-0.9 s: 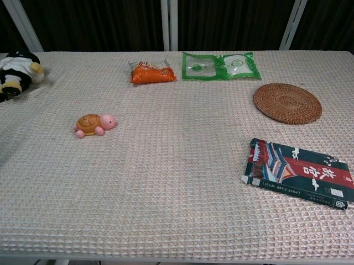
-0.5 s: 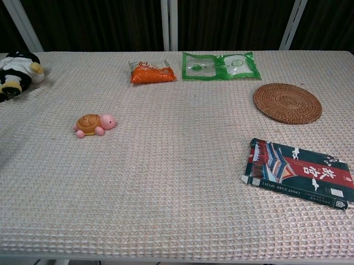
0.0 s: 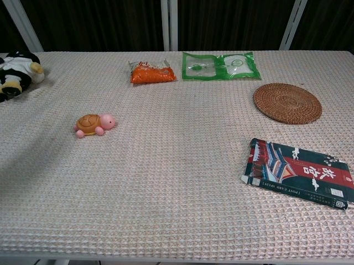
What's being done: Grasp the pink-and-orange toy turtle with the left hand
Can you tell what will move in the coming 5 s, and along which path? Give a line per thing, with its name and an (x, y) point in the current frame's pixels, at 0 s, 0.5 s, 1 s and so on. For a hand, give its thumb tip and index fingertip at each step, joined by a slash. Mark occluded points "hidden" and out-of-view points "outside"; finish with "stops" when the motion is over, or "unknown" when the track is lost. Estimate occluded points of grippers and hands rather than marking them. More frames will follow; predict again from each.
pink-and-orange toy turtle: (95, 125) (95, 125) (95, 125) (94, 126) (93, 127) (93, 124) (93, 126) (89, 128) (88, 131) (86, 131) (85, 132)
left robot hand: outside (54, 142)/(75, 103) (74, 138)/(94, 108) (85, 133)/(100, 114) (90, 130)/(96, 119) (91, 127)/(96, 115) (85, 138)/(101, 116) (93, 135)/(92, 120) (93, 140)/(91, 124) (89, 141)/(86, 125) (90, 142)/(83, 127)

